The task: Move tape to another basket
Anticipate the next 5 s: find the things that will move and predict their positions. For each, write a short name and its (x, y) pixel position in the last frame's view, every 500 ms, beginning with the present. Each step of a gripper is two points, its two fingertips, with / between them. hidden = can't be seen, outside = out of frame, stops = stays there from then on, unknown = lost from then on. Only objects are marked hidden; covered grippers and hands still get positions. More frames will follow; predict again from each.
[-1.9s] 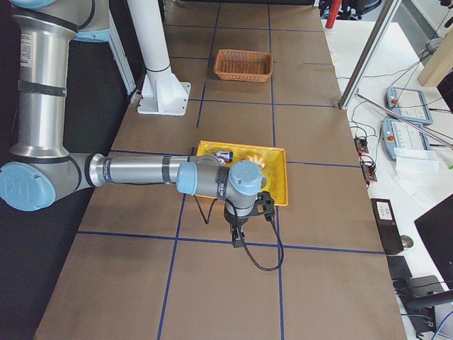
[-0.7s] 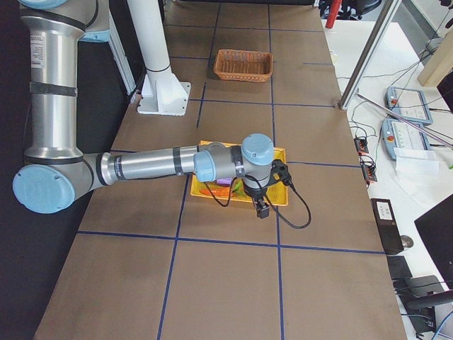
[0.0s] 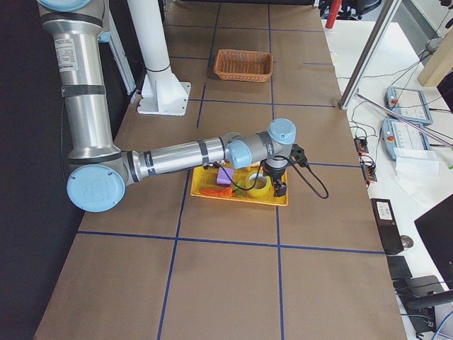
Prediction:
yellow tape roll: (258, 184) (258, 184) (258, 184) (258, 184) (262, 184) (265, 185) (269, 178) (274, 154) (279, 130) (269, 104) (257, 81)
robot's left gripper: outside/(240, 0) outside/(240, 0) outside/(240, 1) outside/(240, 1) outside/(240, 1) outside/(240, 0) outside outside/(255, 0) (264, 8)/(260, 12) (264, 18)/(264, 18) (255, 21)/(256, 14)
robot's right gripper: (266, 177)/(276, 195) (265, 176)/(274, 194) (261, 179)/(270, 196) (257, 182)/(266, 198) (257, 186)/(263, 196) (262, 192)/(264, 195) (274, 187)/(276, 190) (282, 159)/(282, 163) (278, 135)/(278, 138) (273, 111)/(273, 115) (259, 92)/(259, 96)

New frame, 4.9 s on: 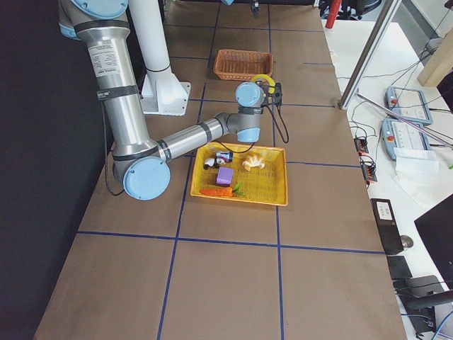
yellow tape roll: (262, 85) (246, 70) (229, 55) (215, 42) (210, 39) (206, 36) stops
robot's left gripper: (259, 18)/(260, 13) (241, 27)/(244, 14) (221, 31)/(224, 13) (215, 29)/(219, 10) (215, 29)/(219, 9) (214, 31)/(218, 11) (212, 32)/(217, 12) (210, 34)/(215, 14) (210, 34)/(214, 17) (211, 28)/(212, 23) (211, 27)/(212, 23)
robot's right gripper: (264, 97)/(264, 101) (246, 80)/(246, 84) (229, 66)/(229, 70) (217, 51)/(218, 55) (210, 47)/(211, 51) (208, 44)/(209, 48) (208, 43)/(208, 47) (208, 42)/(208, 46) (208, 42)/(208, 46) (208, 42)/(208, 46) (207, 37)/(209, 53)

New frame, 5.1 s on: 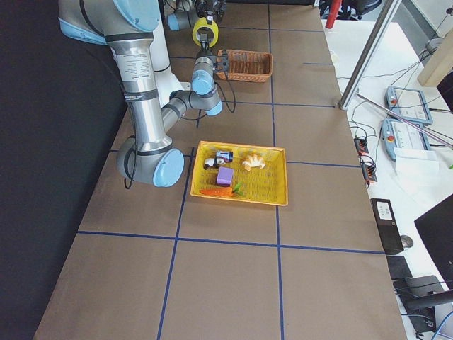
yellow tape roll: (205, 33) (209, 31) (213, 29) (222, 33) (231, 41) (241, 48) (244, 56) (246, 63) stops
robot's left gripper: (211, 27)/(212, 23) (211, 20)/(212, 16) (218, 21)/(219, 17) (230, 36)/(230, 32) (240, 52)/(241, 51) (246, 56)/(246, 57) (248, 64)/(248, 65) (248, 66)/(248, 69) (252, 52)/(248, 60) (261, 25)/(256, 32) outside/(258, 1)
robot's right gripper: (207, 36)/(209, 55) (208, 39)/(210, 58) (217, 49)/(219, 69) (241, 64)/(239, 86) (258, 83)/(255, 104) (267, 114)/(267, 133) (267, 140)/(275, 157) (261, 145)/(270, 163) (257, 149)/(266, 167) (246, 171)/(256, 191) (230, 195)/(237, 219)

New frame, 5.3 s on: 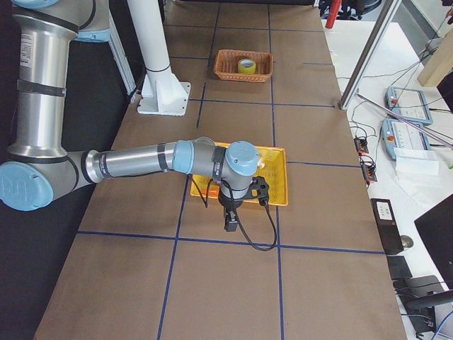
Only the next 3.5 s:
robot's right gripper: (225, 203)/(228, 227) (224, 204)/(227, 228) (223, 205)/(226, 230) (222, 207)/(224, 231) (218, 210)/(220, 234) stops

